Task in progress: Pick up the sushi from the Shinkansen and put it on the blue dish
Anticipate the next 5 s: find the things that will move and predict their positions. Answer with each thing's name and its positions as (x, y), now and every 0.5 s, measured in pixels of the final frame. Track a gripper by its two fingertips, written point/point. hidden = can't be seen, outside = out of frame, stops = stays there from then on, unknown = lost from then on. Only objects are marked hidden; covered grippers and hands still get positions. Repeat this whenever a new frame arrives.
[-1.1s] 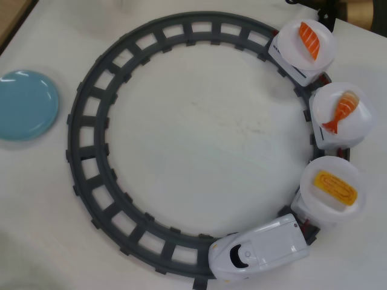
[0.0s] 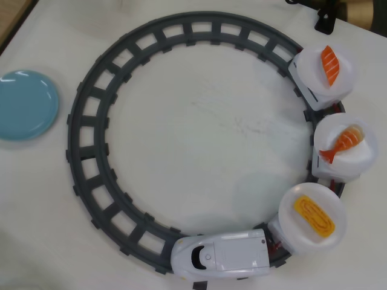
yellow egg sushi: (314, 216) (302, 227) (288, 236) (273, 243) (257, 249) (242, 253) (226, 256) (131, 176) (44, 111) (14, 101) (9, 106)
shrimp sushi: (343, 143) (340, 158) (337, 171) (331, 184) (323, 196) (314, 208) (304, 218) (291, 228) (277, 236) (263, 243) (247, 247)
salmon sushi: (330, 65) (337, 78) (344, 91) (348, 105) (350, 120) (351, 134) (350, 149) (346, 164) (341, 178) (335, 191) (326, 204)
white toy Shinkansen engine: (221, 255) (203, 256) (187, 254) (170, 250) (154, 244) (141, 236) (128, 227) (117, 216) (109, 205) (101, 193) (94, 180)
train car with white plate: (310, 219) (299, 230) (286, 237) (271, 244) (256, 250) (240, 254) (224, 255) (205, 255) (189, 253) (172, 249) (156, 243)
train car with white plate: (345, 147) (342, 161) (339, 175) (333, 188) (325, 200) (316, 212) (305, 223) (292, 232) (279, 240) (264, 247) (248, 252)
train car with white plate: (324, 74) (331, 86) (337, 100) (341, 113) (344, 126) (346, 140) (344, 153) (340, 168) (336, 181) (329, 194) (321, 206)
white robot gripper: outside outside (176, 127)/(171, 146) (215, 209)/(209, 234) (237, 231)/(229, 264) (241, 236)/(235, 267) (223, 243)/(224, 264) (126, 166)/(123, 182) (38, 102)/(35, 118) (9, 94)/(8, 110) (4, 96)/(5, 116)

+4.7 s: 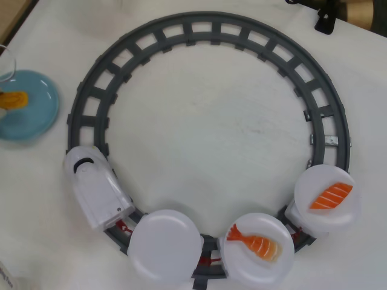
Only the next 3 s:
yellow egg sushi: (7, 100) (11, 109) stops
shrimp sushi: (256, 245) (241, 248) (224, 250) (206, 249) (189, 246) (172, 242) (157, 235)
salmon sushi: (331, 196) (322, 209) (311, 221) (299, 231) (284, 240) (268, 247) (251, 252)
white toy Shinkansen engine: (98, 188) (92, 175) (88, 159) (85, 144) (83, 129) (83, 115) (85, 103)
train car with white plate: (166, 246) (150, 240) (136, 232) (123, 222) (111, 210) (100, 197) (92, 183)
train car with white plate: (258, 250) (242, 253) (225, 255) (207, 255) (189, 253) (172, 249) (156, 242)
train car with white plate: (326, 199) (317, 211) (307, 222) (294, 233) (280, 240) (265, 247) (248, 252)
white robot gripper: (2, 93)/(1, 109) (5, 98)/(8, 120) outside outside outside outside outside

